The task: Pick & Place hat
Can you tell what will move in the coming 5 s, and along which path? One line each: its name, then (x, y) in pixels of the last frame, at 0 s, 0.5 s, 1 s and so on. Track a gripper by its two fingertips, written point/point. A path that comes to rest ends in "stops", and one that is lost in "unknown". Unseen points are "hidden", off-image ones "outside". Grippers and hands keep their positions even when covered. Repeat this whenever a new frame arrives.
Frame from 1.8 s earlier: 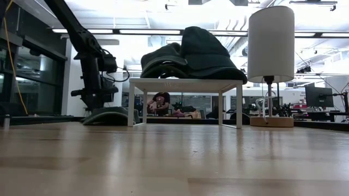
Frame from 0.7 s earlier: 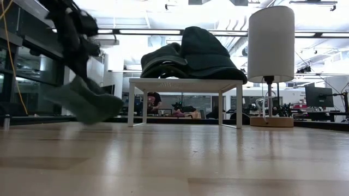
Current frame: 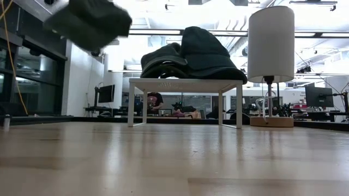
olive green baseball cap: (88, 23) hidden hidden hidden hidden hidden hidden hidden (111, 2) (136, 11) (151, 5)

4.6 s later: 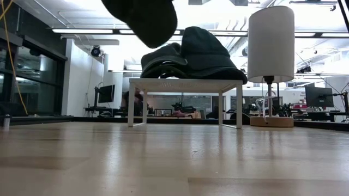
olive green baseball cap: (142, 14) (153, 3) hidden hidden (178, 3) (174, 4) (174, 4) (175, 4) (175, 5) (173, 5) (156, 7)

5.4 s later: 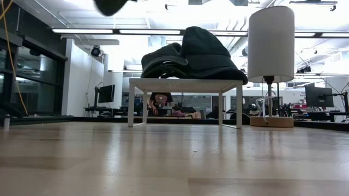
olive green baseball cap: (112, 3) (145, 3) (149, 10) (153, 16) (156, 23) (158, 32) (160, 40) (161, 45) (162, 47) (163, 49) (163, 52)
robot's left gripper: outside outside outside outside outside (147, 9)/(147, 9) (154, 19)/(154, 19) (161, 30)/(161, 30) (159, 33)/(159, 33) (156, 33)/(161, 32) (153, 29)/(158, 28)

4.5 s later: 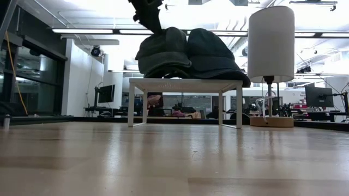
olive green baseball cap: (163, 49) (163, 52) (163, 54) stops
robot's left gripper: (156, 33)/(161, 32) (153, 29)/(158, 28) (152, 25)/(158, 24) (149, 12)/(152, 5) outside outside (91, 15)/(86, 0) (99, 25)/(93, 10) (100, 37)/(98, 24) (91, 39)/(89, 26) (96, 56)/(94, 45)
robot's right gripper: outside outside outside outside outside outside outside/(228, 10) (239, 3)/(236, 17) (260, 8)/(254, 22) (266, 21)/(261, 34) (268, 52)/(264, 62)

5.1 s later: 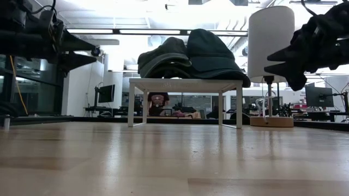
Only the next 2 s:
robot's right gripper: (267, 58)/(264, 67) (265, 65)/(263, 73) stops

